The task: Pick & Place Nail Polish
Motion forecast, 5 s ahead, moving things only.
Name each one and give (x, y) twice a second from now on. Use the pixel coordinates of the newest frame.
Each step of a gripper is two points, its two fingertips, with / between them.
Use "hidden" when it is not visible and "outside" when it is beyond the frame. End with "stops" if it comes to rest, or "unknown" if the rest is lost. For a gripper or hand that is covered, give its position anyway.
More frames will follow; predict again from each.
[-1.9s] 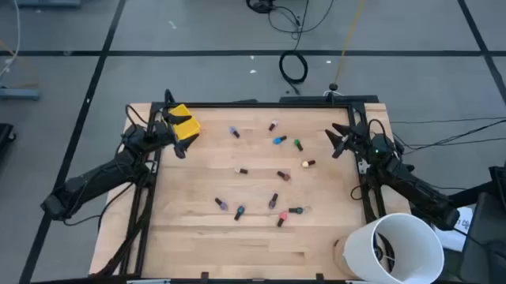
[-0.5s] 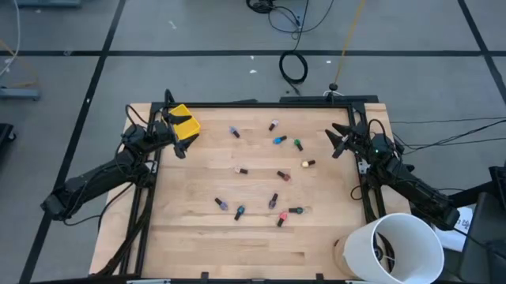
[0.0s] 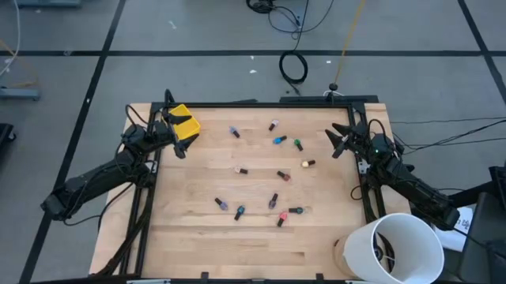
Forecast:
robot's right gripper: (323, 134)/(329, 129) (323, 134)/(329, 129) (323, 134)/(329, 129) (323, 134)/(329, 129) (323, 134)/(329, 129) (323, 134)/(329, 129) (324, 134)/(328, 130) (326, 130)/(330, 127) (318, 135)/(322, 128) (306, 164)/(307, 155) (308, 165)/(309, 156)

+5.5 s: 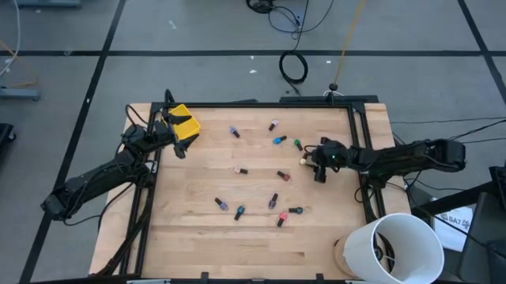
cream nail polish bottle: (306, 163) (304, 160) (300, 163) (300, 164) (296, 159) (291, 153) (285, 160) (279, 171) (270, 164) (267, 144) (265, 136)
robot's left gripper: (194, 117)/(200, 133) (194, 117)/(200, 133) (194, 117)/(200, 133) (194, 117)/(200, 133) (194, 117)/(200, 133) (194, 117)/(200, 133) (194, 117)/(200, 133) (194, 117)/(200, 133) (195, 119)/(199, 133) (196, 121)/(200, 131) (211, 133)/(214, 142)
robot's right gripper: (304, 164)/(306, 155) (303, 161)/(304, 152) (301, 169)/(302, 160) (301, 170)/(302, 161) (301, 167)/(302, 165) (289, 156)/(289, 154) (289, 172)/(287, 170) (290, 182)/(287, 180) (271, 165)/(271, 163) (269, 141)/(269, 139) (268, 135)/(268, 133)

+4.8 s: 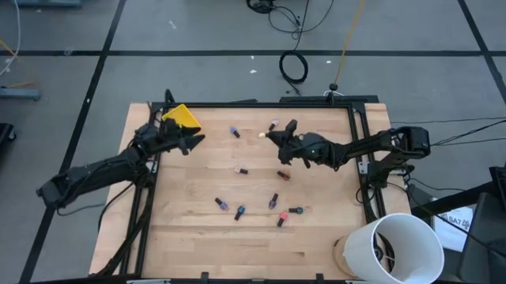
cream nail polish bottle: (266, 135) (264, 137) (263, 138) (262, 138) (262, 138) (262, 138) (256, 132) (226, 127) (191, 122) hidden hidden
robot's left gripper: (203, 129)/(207, 136) (228, 135)/(233, 148) (259, 135)/(263, 151) (262, 132)/(267, 147) (264, 136)/(266, 142) (264, 137)/(265, 139) (259, 132)/(260, 134) (225, 124)/(227, 126) (191, 122)/(193, 122) (181, 126)/(183, 126) (177, 124)/(179, 123)
robot's right gripper: (268, 135)/(268, 133) (267, 137)/(267, 135) (265, 140)/(266, 138) (266, 138)/(266, 136) (266, 138)/(266, 136) (265, 139)/(266, 137) (269, 138)/(276, 125) (271, 137)/(277, 124) (277, 133)/(281, 121) stops

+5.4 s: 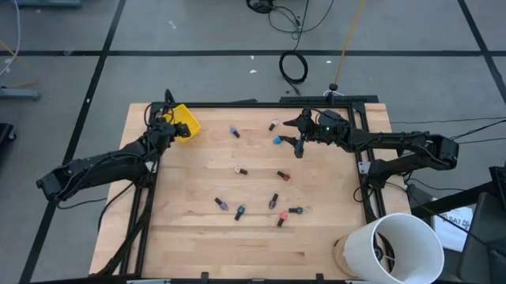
robot's left gripper: (173, 124)/(181, 122) (176, 122)/(185, 121) (200, 121)/(207, 127) (202, 123)/(209, 130) stops
robot's right gripper: (279, 136)/(282, 124) (279, 136)/(282, 124) (290, 141)/(297, 131) (297, 151)/(304, 143) (296, 151)/(302, 144) (298, 150)/(301, 147) (299, 149)/(300, 148) (299, 150)/(301, 148) (302, 147)/(304, 146) (298, 140)/(300, 137) (294, 145)/(301, 137)

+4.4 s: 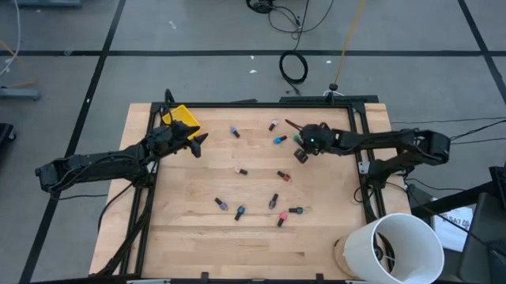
green nail polish bottle: (299, 141) (298, 140) (297, 140) (291, 146) (285, 152) (279, 158) (275, 167) (272, 177) (281, 193) (296, 197) (263, 179)
robot's right gripper: (299, 141)/(301, 139) (295, 144)/(302, 136) (296, 144)/(302, 138) (298, 143)/(299, 142) (295, 139)/(296, 137) (280, 160)/(280, 158) (277, 183)/(275, 181) (270, 179)/(268, 177) (283, 198)/(280, 196) (297, 201)/(294, 199) (265, 181)/(264, 179)

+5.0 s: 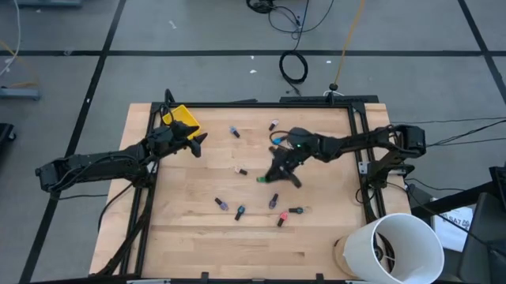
green nail polish bottle: (263, 179) (269, 144) (261, 146) (263, 145) (264, 144) (262, 145) (261, 145) (260, 145) (259, 143) hidden hidden
robot's left gripper: (201, 127)/(208, 133) (209, 133)/(213, 139) (229, 142)/(231, 149) (256, 145)/(260, 153) (257, 142)/(261, 151) (258, 140)/(263, 149) (259, 142)/(263, 151) (259, 143)/(262, 149) (260, 143)/(261, 145) (246, 130)/(247, 132) (204, 120)/(206, 121)
robot's right gripper: (265, 181)/(264, 179) (269, 143)/(269, 141) (262, 145)/(262, 143) (263, 145)/(263, 142) (264, 143)/(264, 141) (261, 145)/(261, 143) (261, 145)/(261, 142) (260, 145)/(260, 143) (260, 146)/(261, 143) (262, 147)/(266, 136) (267, 144)/(270, 132)

